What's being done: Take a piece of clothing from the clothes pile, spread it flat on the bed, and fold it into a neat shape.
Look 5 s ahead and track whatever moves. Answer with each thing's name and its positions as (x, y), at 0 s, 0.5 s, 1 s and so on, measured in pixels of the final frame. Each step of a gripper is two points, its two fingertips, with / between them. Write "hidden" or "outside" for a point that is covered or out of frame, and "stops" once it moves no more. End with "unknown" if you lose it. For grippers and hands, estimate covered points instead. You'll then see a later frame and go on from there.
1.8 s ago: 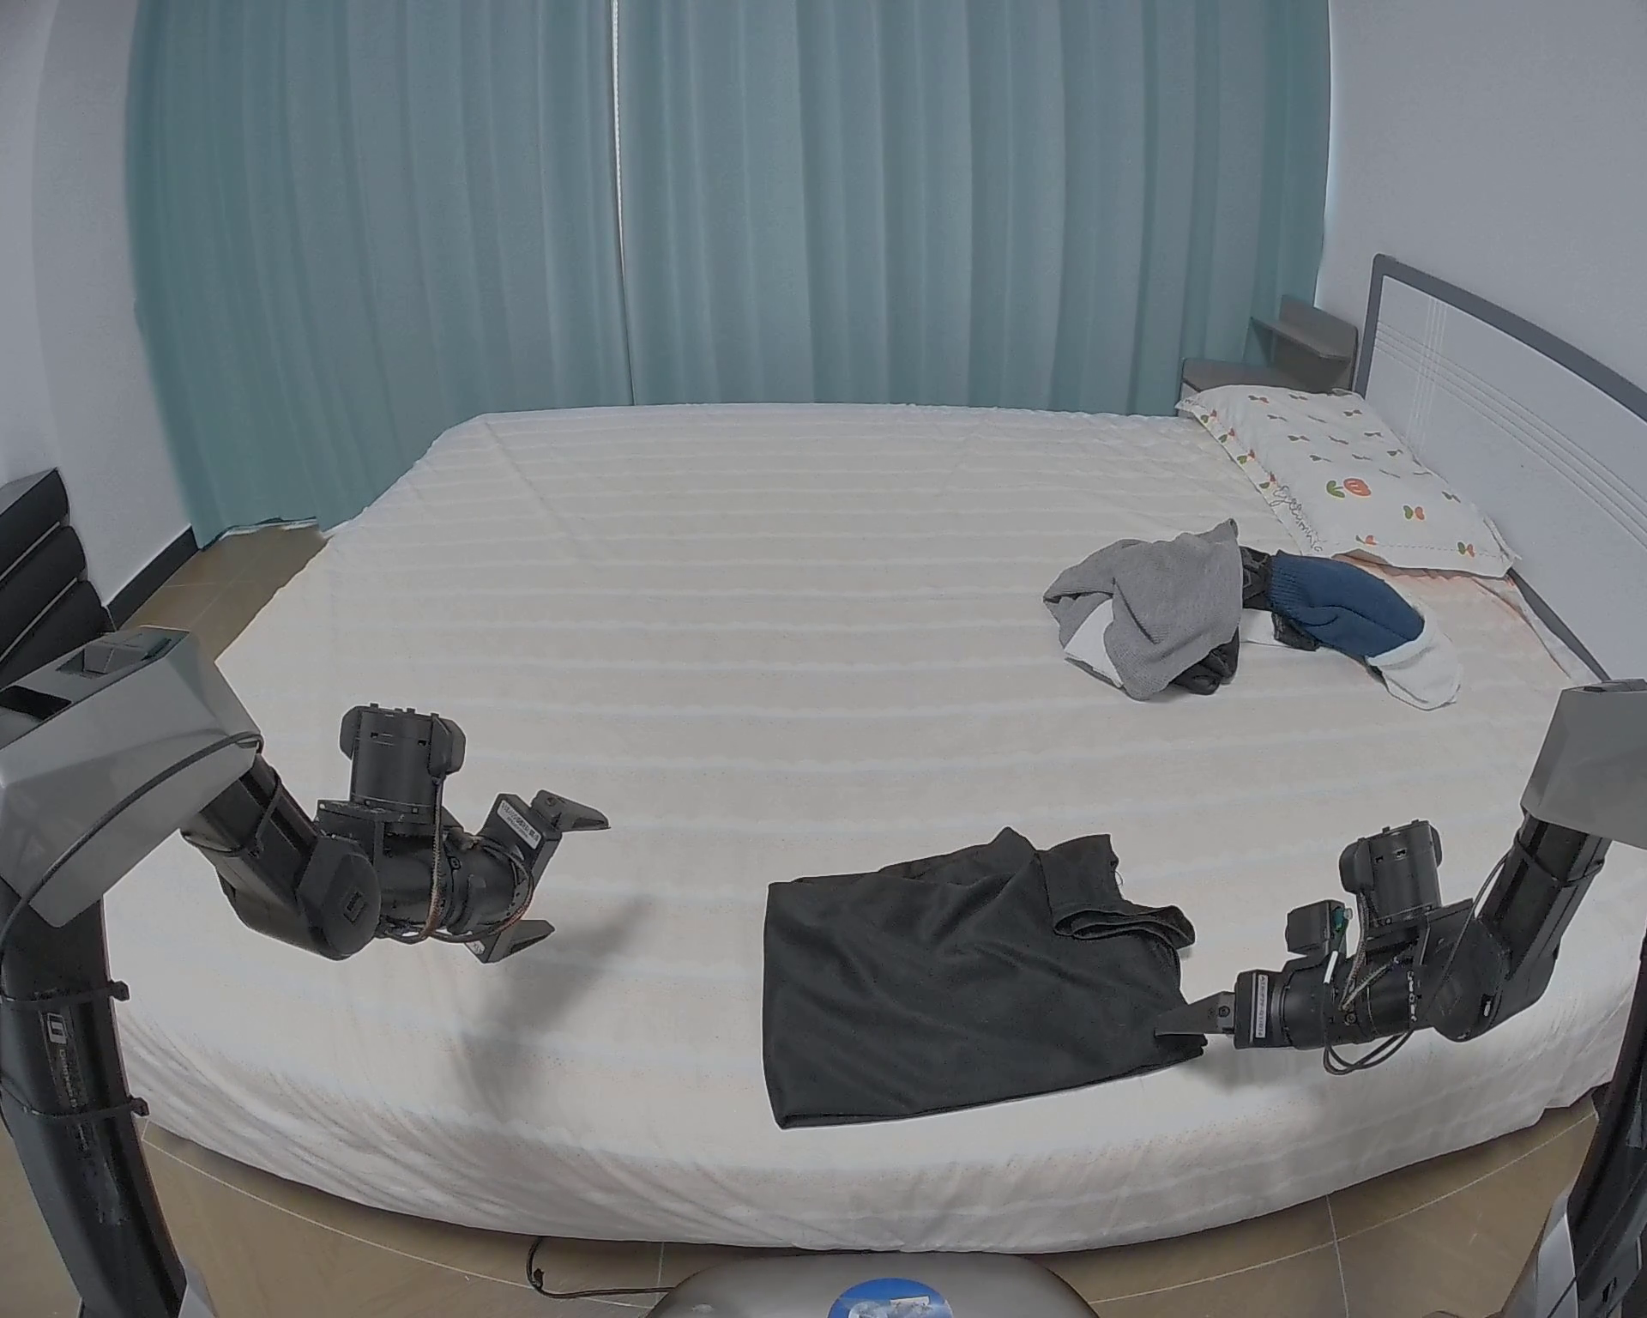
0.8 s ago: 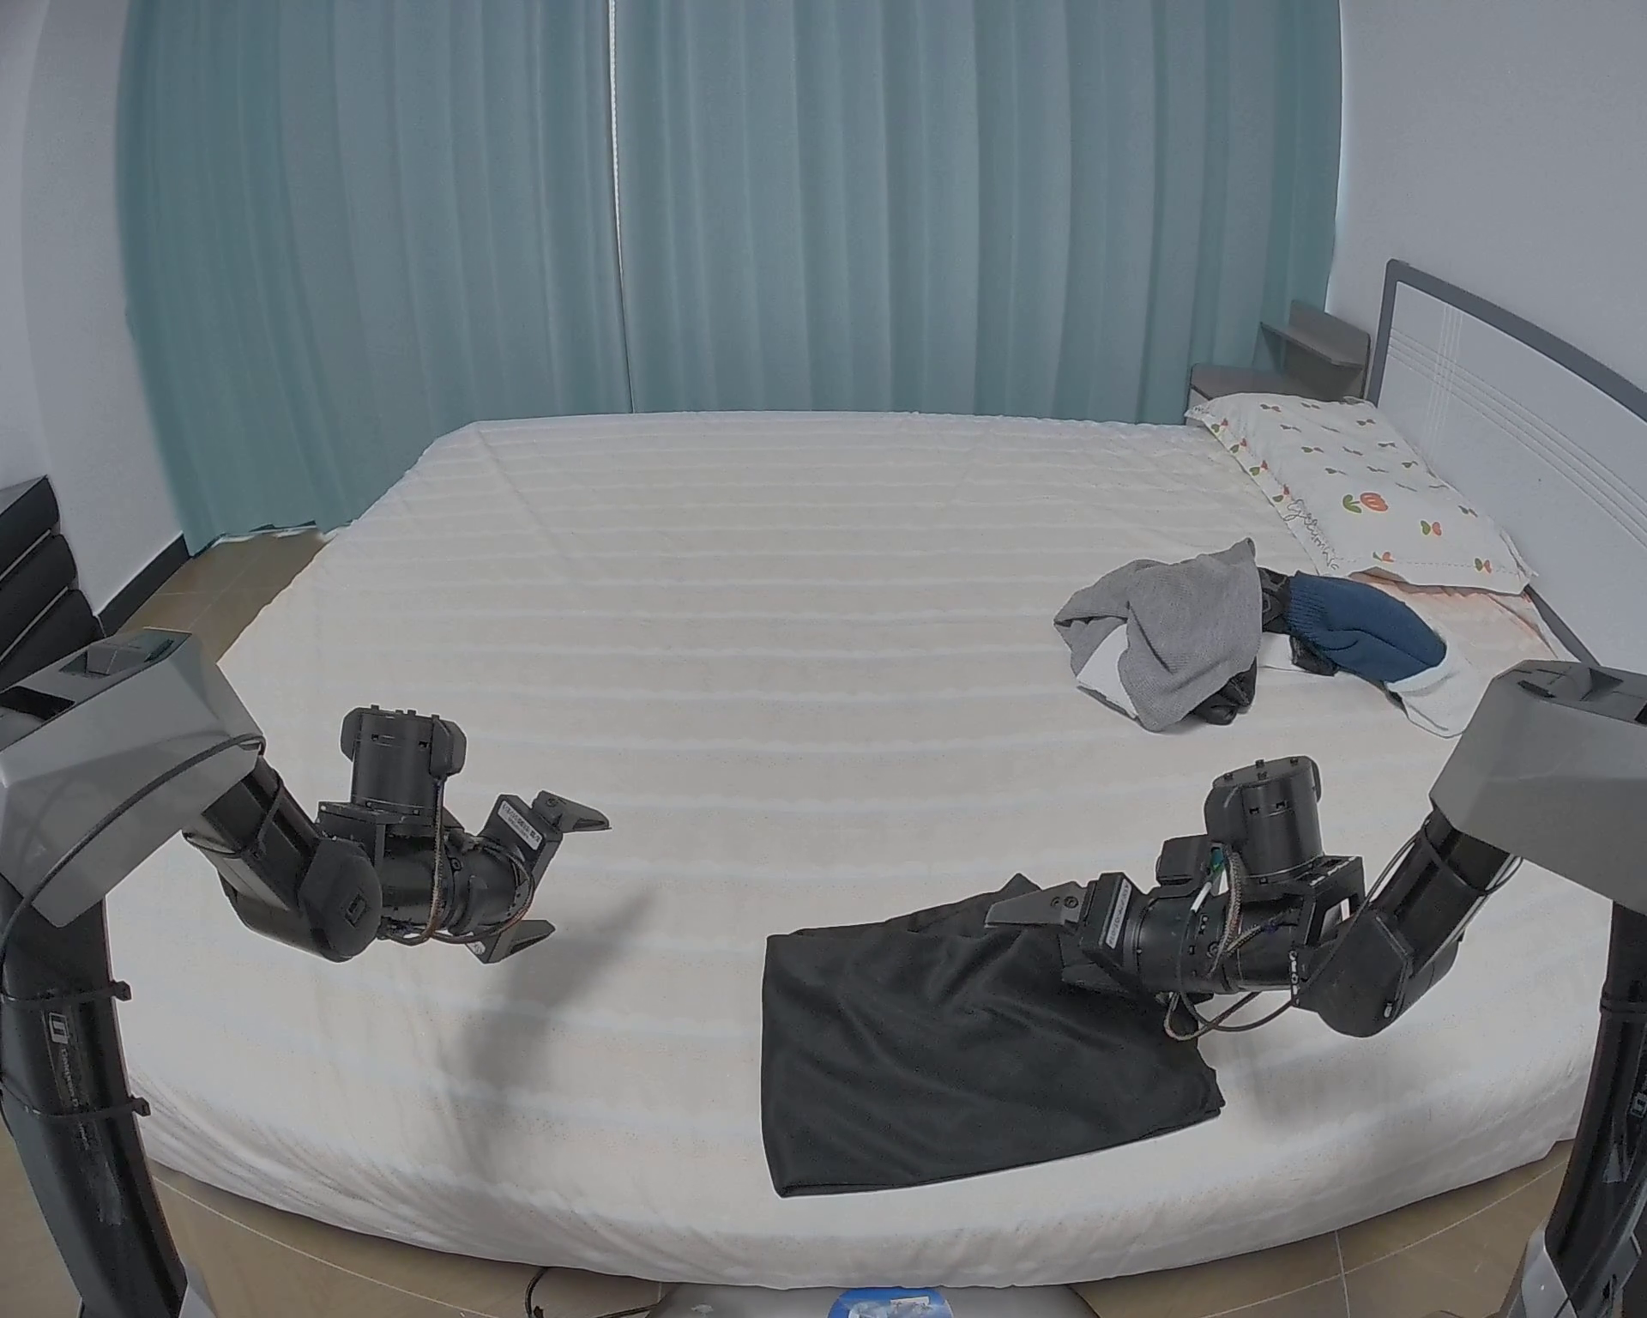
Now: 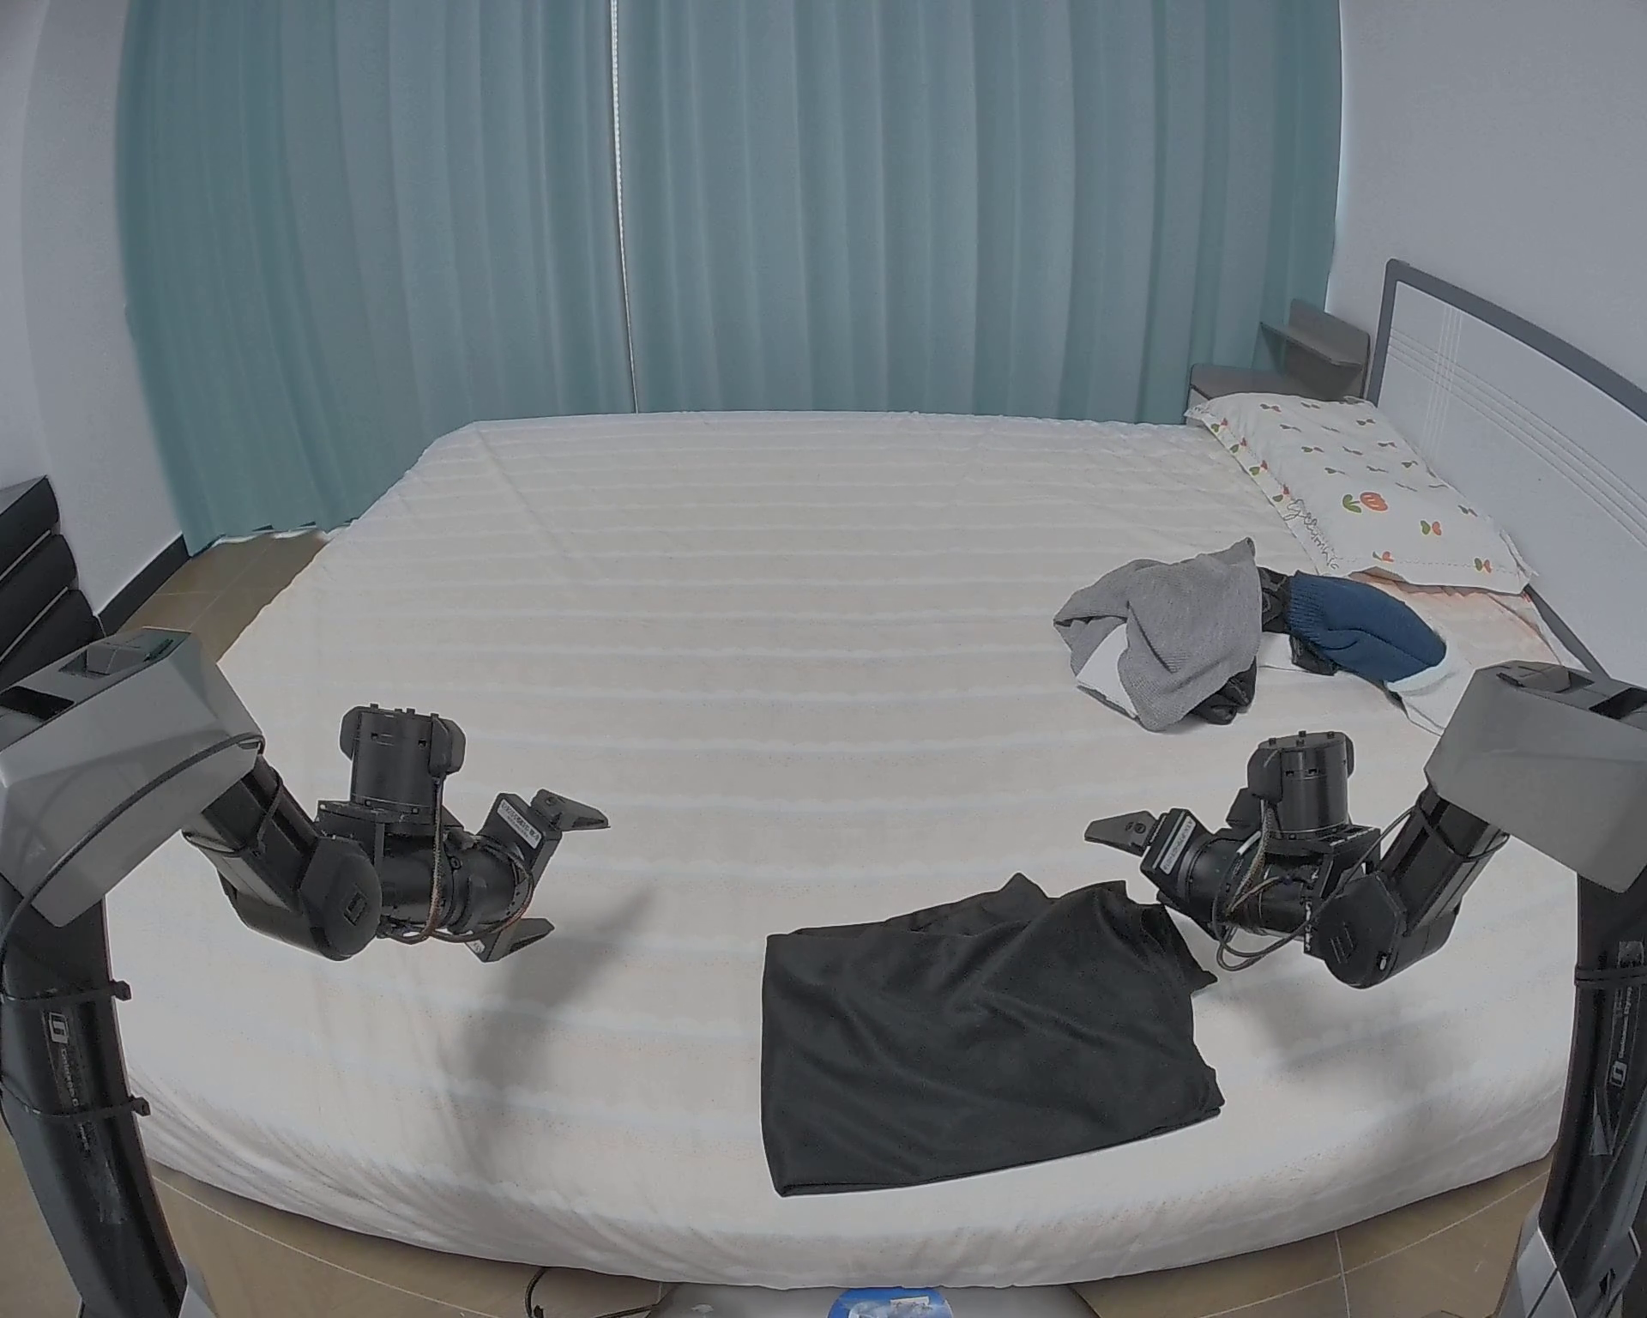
black shirt: (978, 1043) (980, 1040) (932, 1040) (918, 1045) (904, 1049) (892, 1053) stops
robot's left gripper: (550, 924)/(603, 824) (554, 927)/(606, 826) (586, 948)/(645, 851) (626, 966)/(714, 896) (662, 973)/(746, 919) (679, 957)/(685, 953) (656, 955)/(662, 951) (657, 954)/(662, 950) (656, 959)/(662, 955) (637, 981)/(680, 948) (611, 996)/(697, 924)
robot's right gripper: (1102, 817)/(1168, 881) (1122, 814)/(1185, 879) (1117, 826)/(1181, 890) (1094, 847)/(1161, 908) (1086, 854)/(1154, 914) (1055, 874)/(1131, 917) (1016, 895)/(1099, 920) (1047, 908)/(1055, 909) (1085, 879)/(1089, 880) (1055, 859)/(1124, 893) (1078, 999)/(1143, 1021)

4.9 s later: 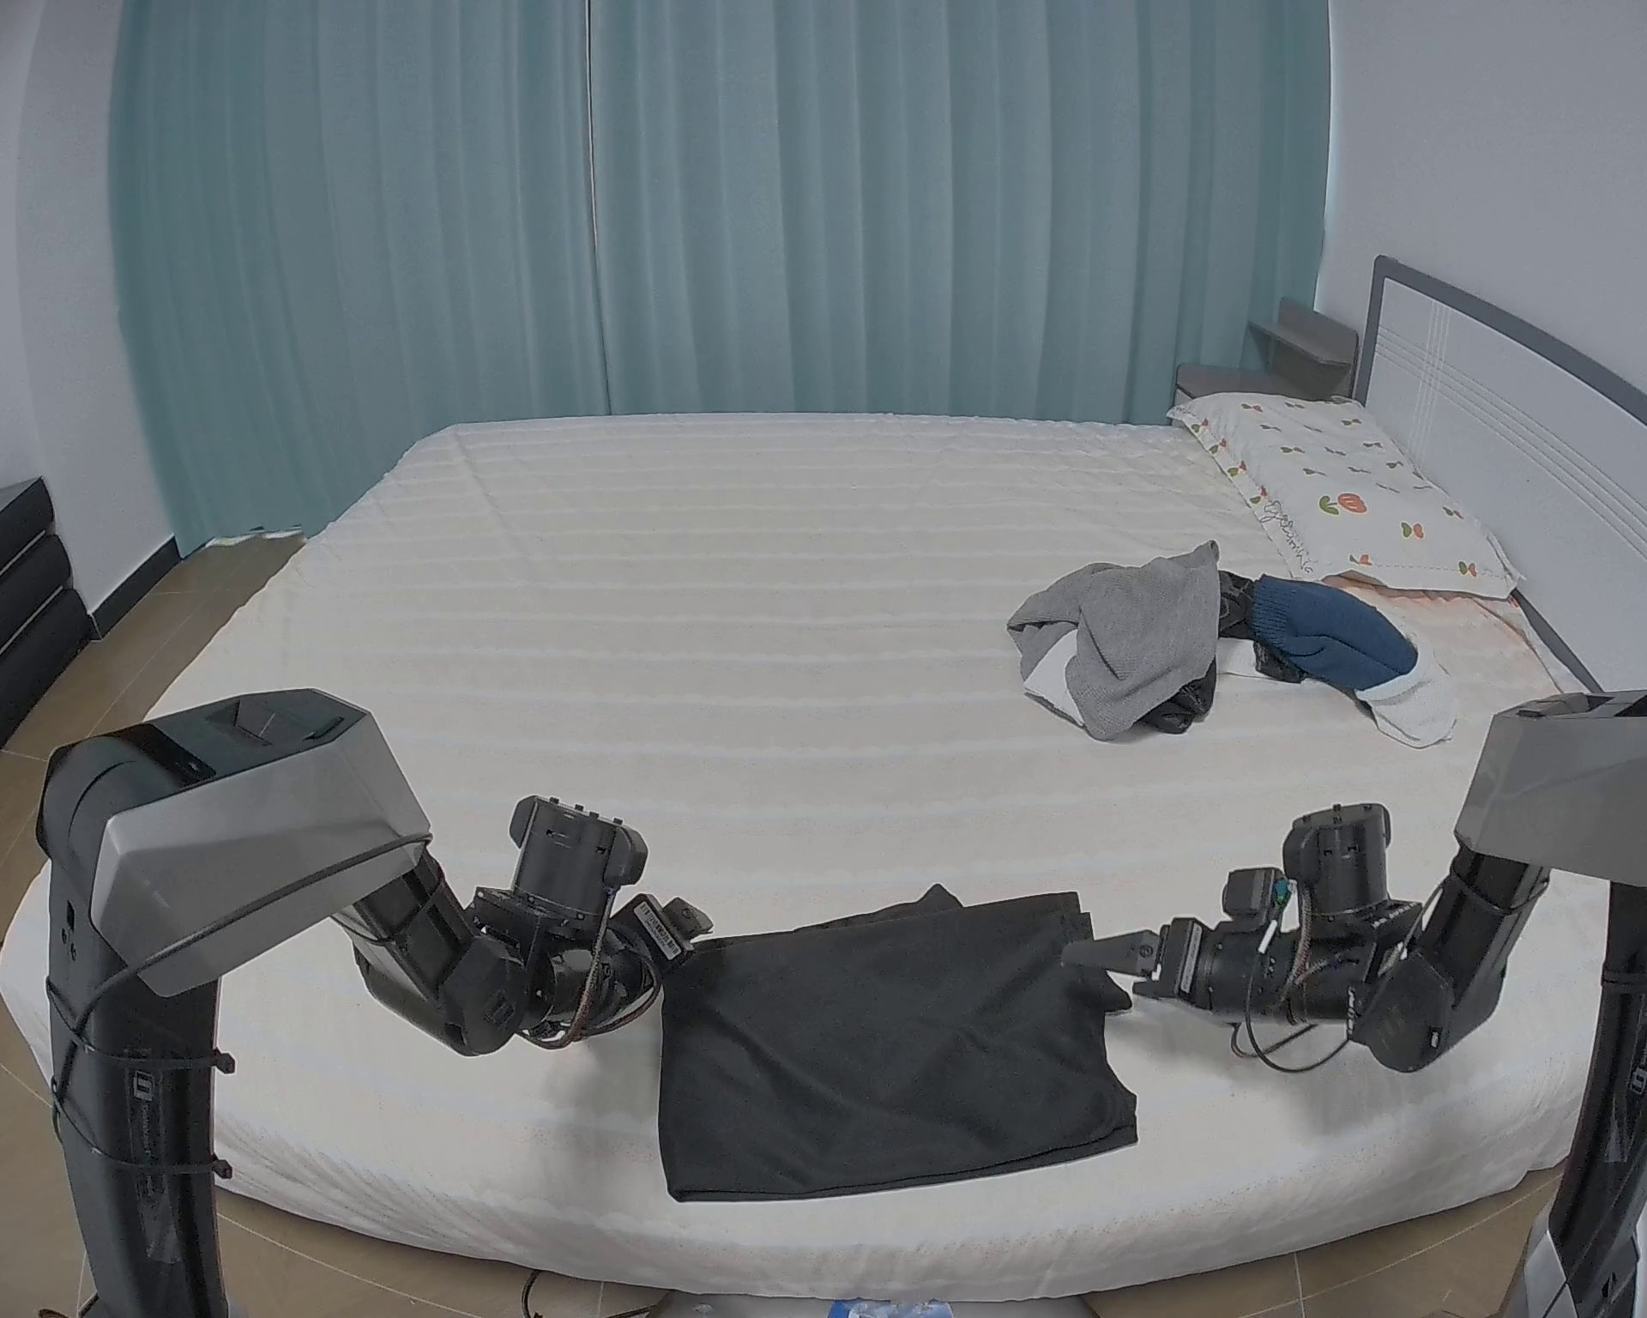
robot's left gripper: (612, 996)/(699, 925) (608, 994)/(693, 921) (608, 993)/(693, 921) (608, 993)/(693, 920) (608, 994)/(693, 921) (608, 994)/(693, 921) (609, 994)/(693, 921) (609, 994)/(693, 921) (609, 993)/(694, 919) (620, 986)/(705, 913) (654, 971)/(742, 900)
robot's right gripper: (1072, 958)/(1139, 989) (1065, 1054)/(1133, 1055) (1078, 1060)/(1108, 1059) (1127, 1080)/(1131, 1079) (1093, 1037)/(1159, 1033) (1058, 869)/(1126, 904) (1073, 884)/(1082, 889) (1086, 860)/(1090, 862) (1096, 855)/(1099, 857) stops

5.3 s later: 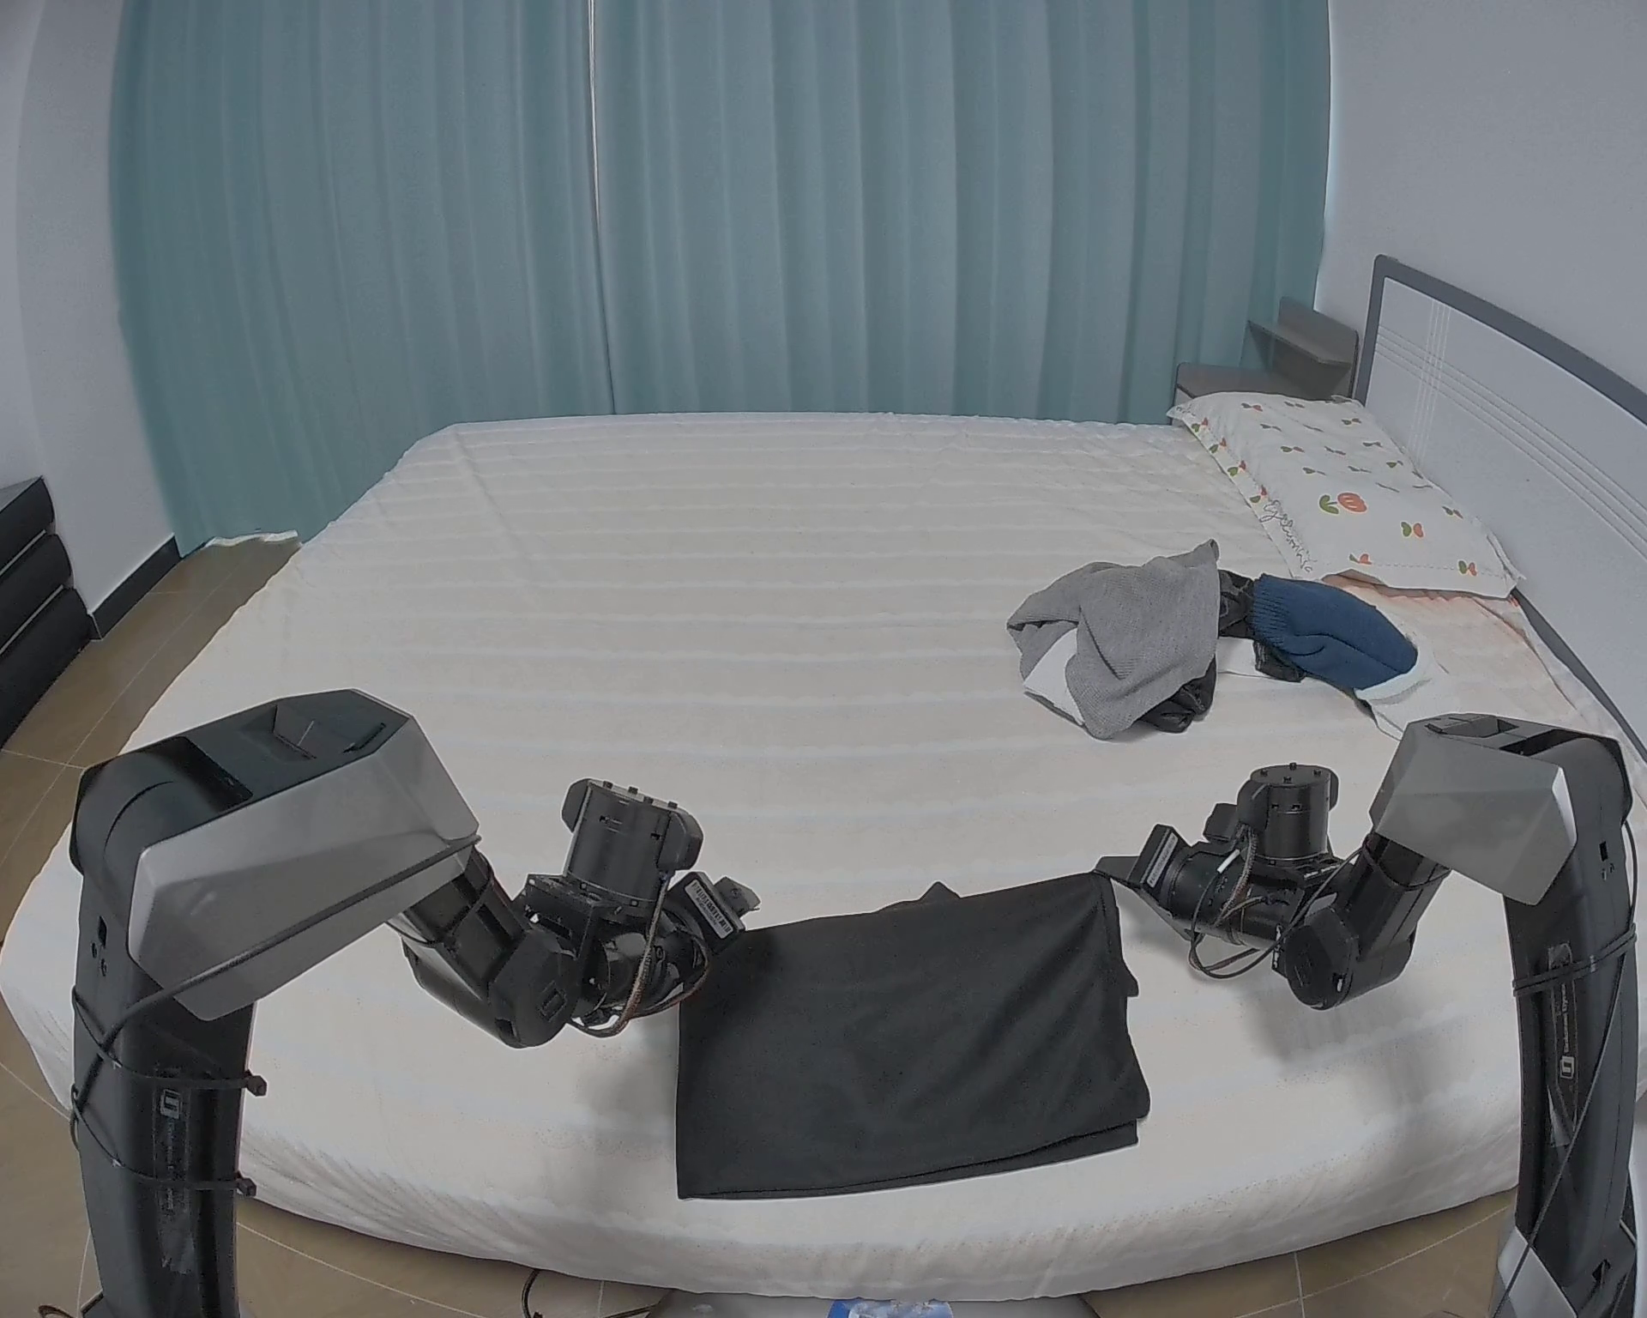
robot's left gripper: (669, 964)/(742, 906) (686, 929)/(691, 925) (672, 927)/(677, 923) (671, 928)/(676, 923) (665, 927)/(670, 923) (618, 968)/(703, 895) (627, 992)/(725, 947) (663, 1027)/(764, 991) (706, 1011)/(713, 1009) (695, 1006)/(702, 1003) (662, 984)/(667, 981)
robot's right gripper: (1104, 853)/(1107, 855) (1103, 848)/(1106, 850) (1099, 844)/(1102, 847) (1078, 833)/(1110, 863) (1086, 842)/(1141, 898) (1094, 854)/(1149, 911) (1099, 870)/(1152, 928) stops

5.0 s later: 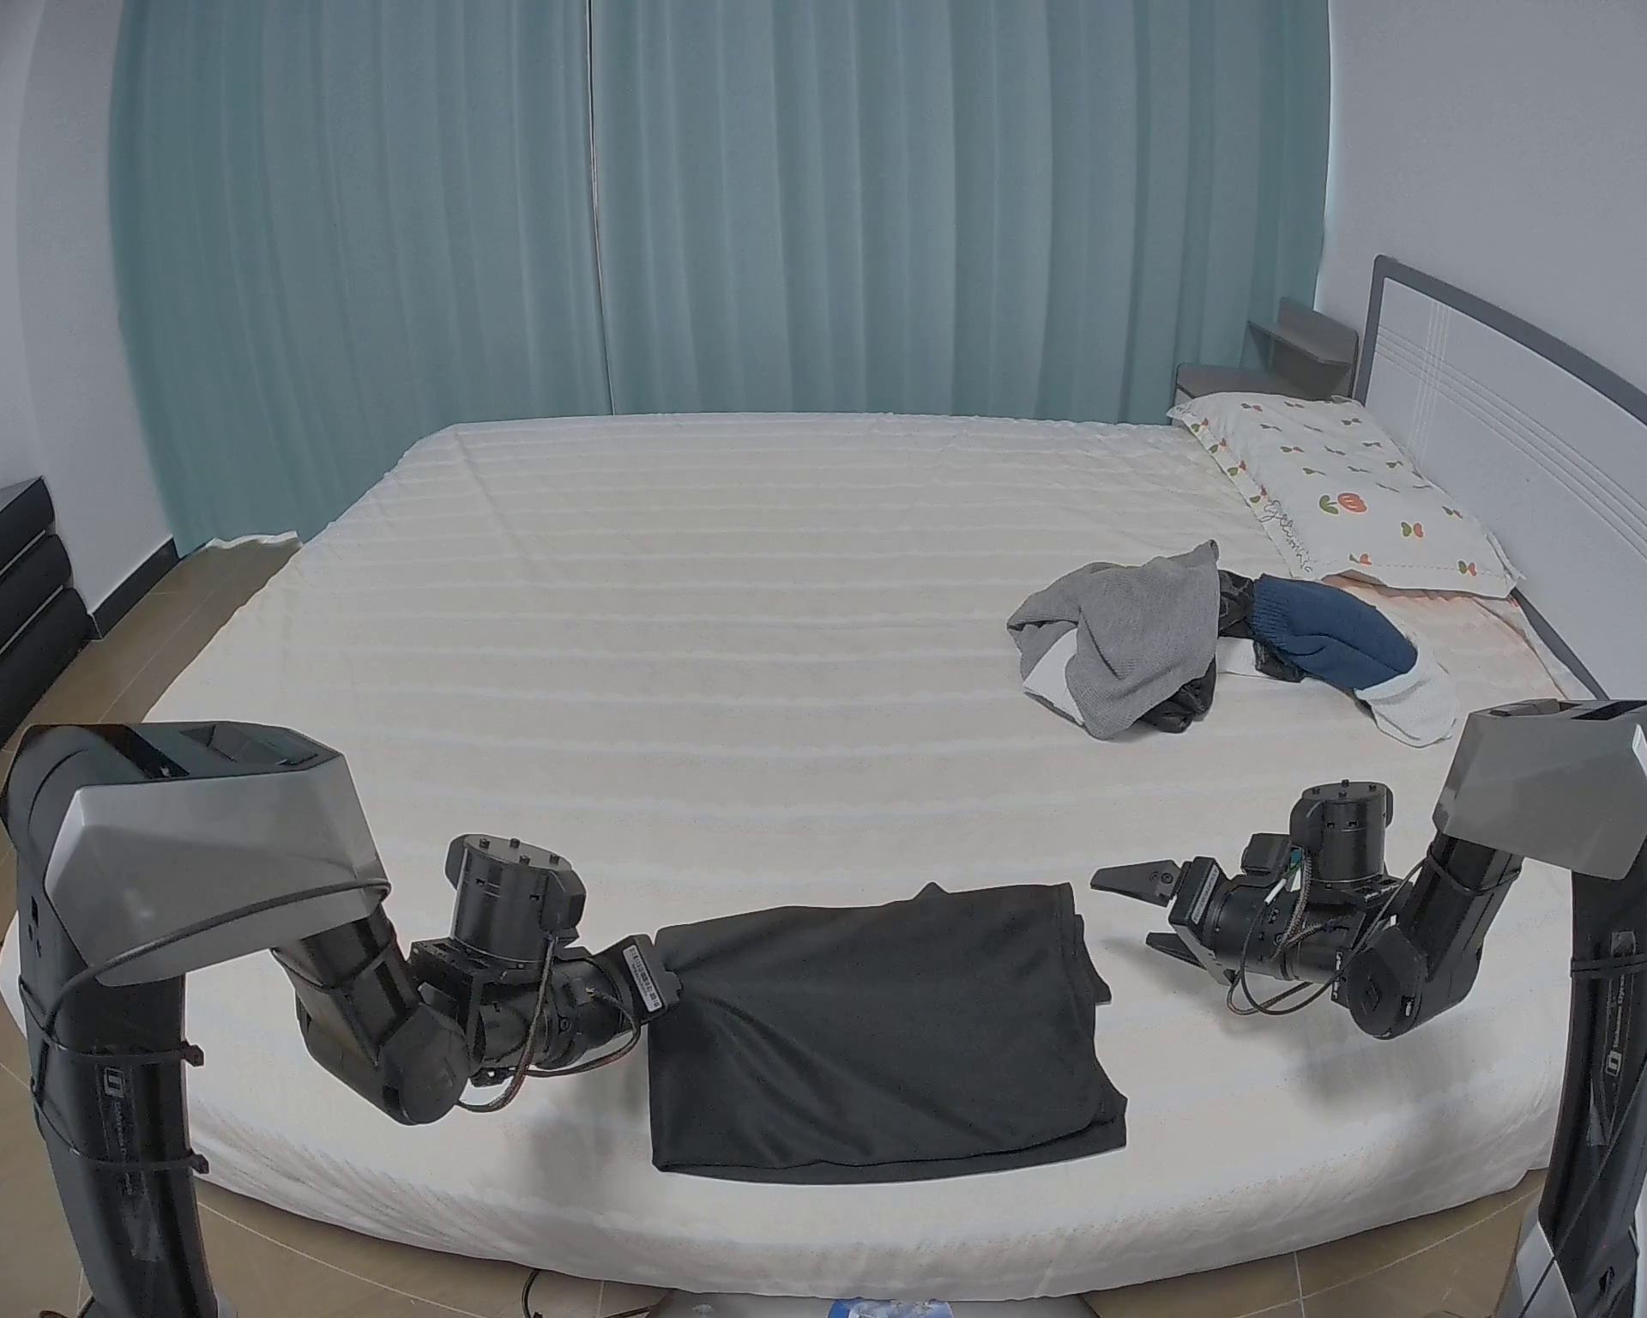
black shirt: (880, 1035) (866, 1037) (851, 1038) (836, 1040) stops
robot's left gripper: (662, 984)/(667, 981) (624, 978)/(630, 974) (618, 983)/(624, 979) (616, 980)/(621, 977) (612, 977)/(618, 974) (611, 972)/(617, 969) (618, 982)/(624, 978) (580, 1007)/(668, 947) (571, 988)/(654, 922) (507, 936)/(592, 861) (316, 841)/(416, 774)
robot's right gripper: (1100, 867)/(1152, 926) (1105, 865)/(1156, 924) (1105, 868)/(1156, 927) (1104, 868)/(1156, 927) (1104, 869)/(1156, 928) (1103, 869)/(1155, 928) (1103, 869)/(1155, 927) (1101, 870)/(1153, 928) (1094, 876)/(1148, 937) (1156, 850)/(1211, 917) (1376, 831)/(1429, 874)

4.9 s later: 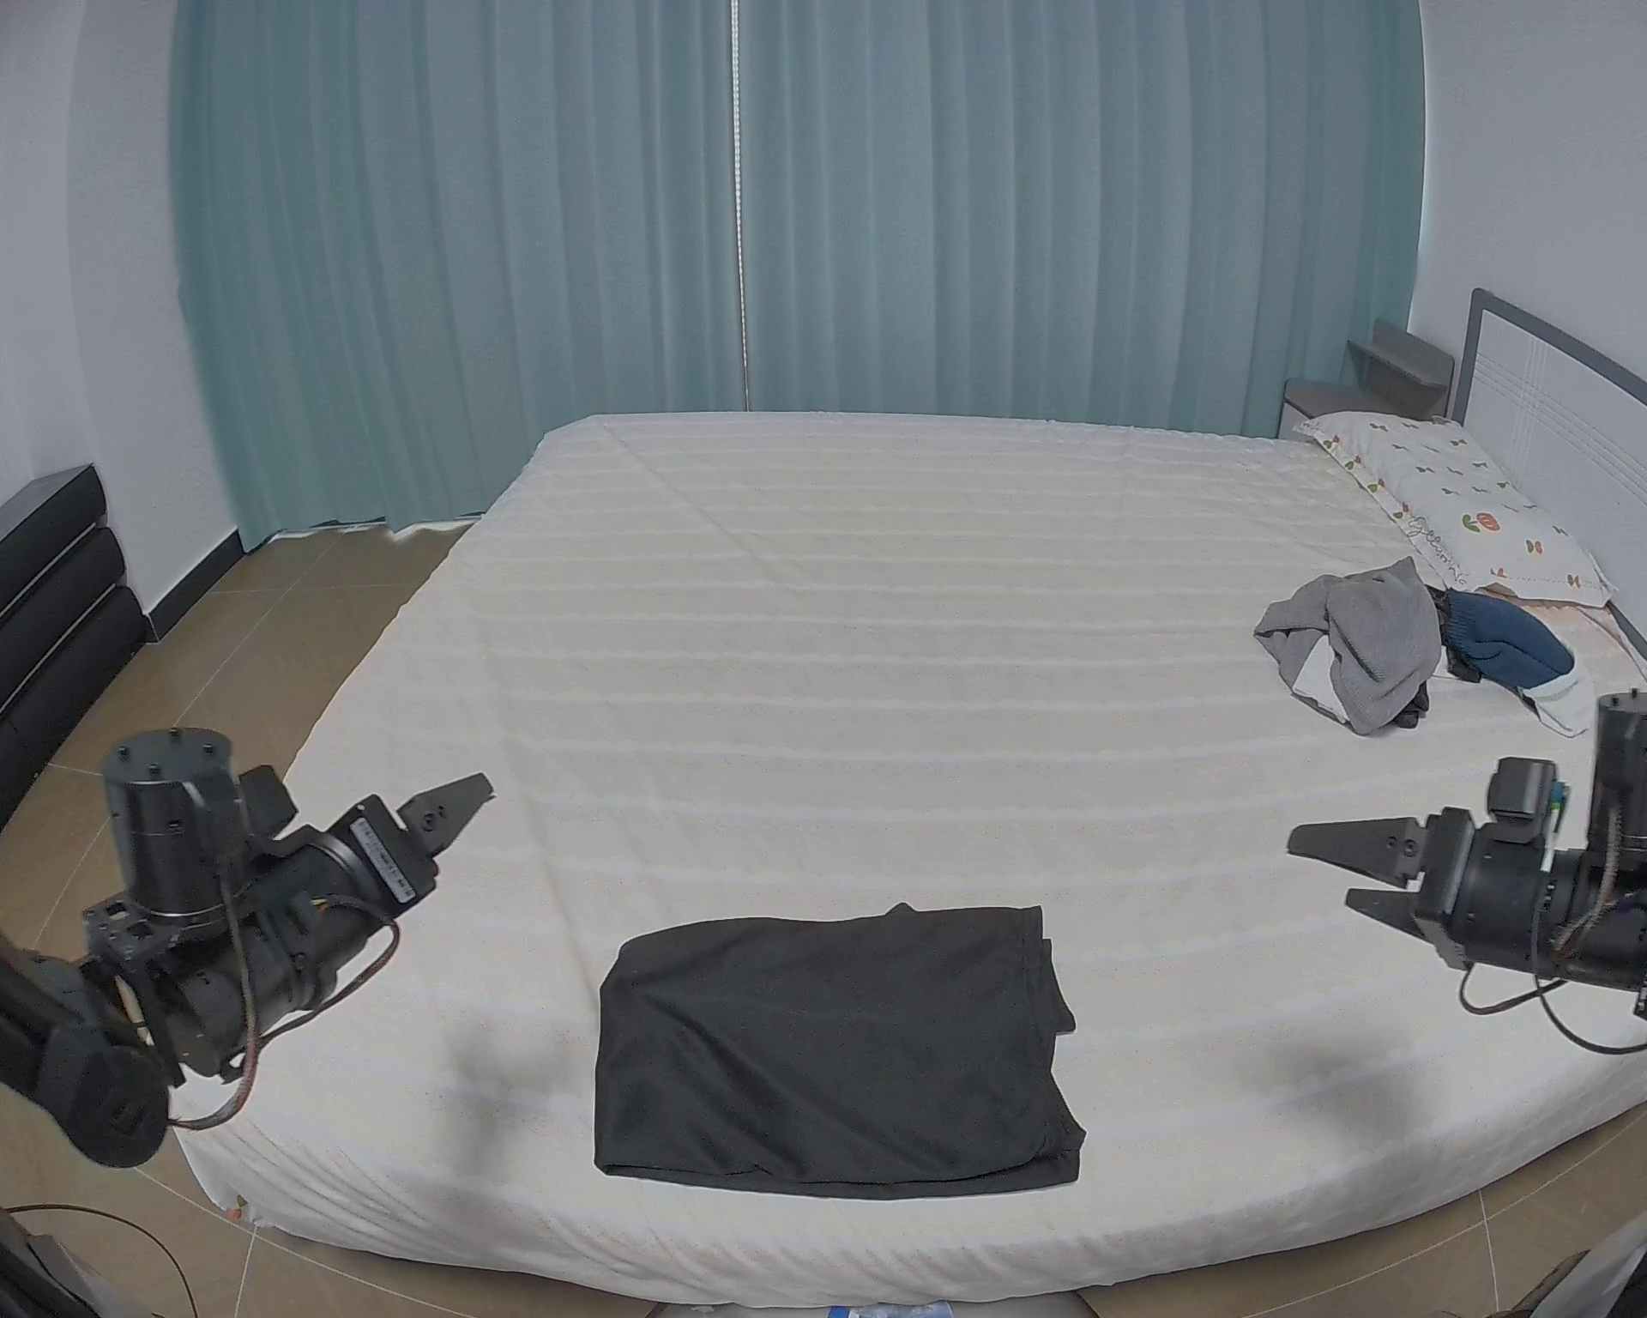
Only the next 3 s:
robot's left gripper: (364, 854)/(462, 783) (130, 877)/(228, 846) outside/(32, 909) outside outside outside/(77, 1064) (62, 1077)/(181, 1148)
robot's right gripper: (1324, 827)/(1377, 882) (1513, 876)/(1567, 863) (1545, 1048)/(1603, 966) (1570, 1160)/(1633, 1043) (1576, 1159)/outside (1561, 1118)/outside (1538, 1125)/(1626, 1037)

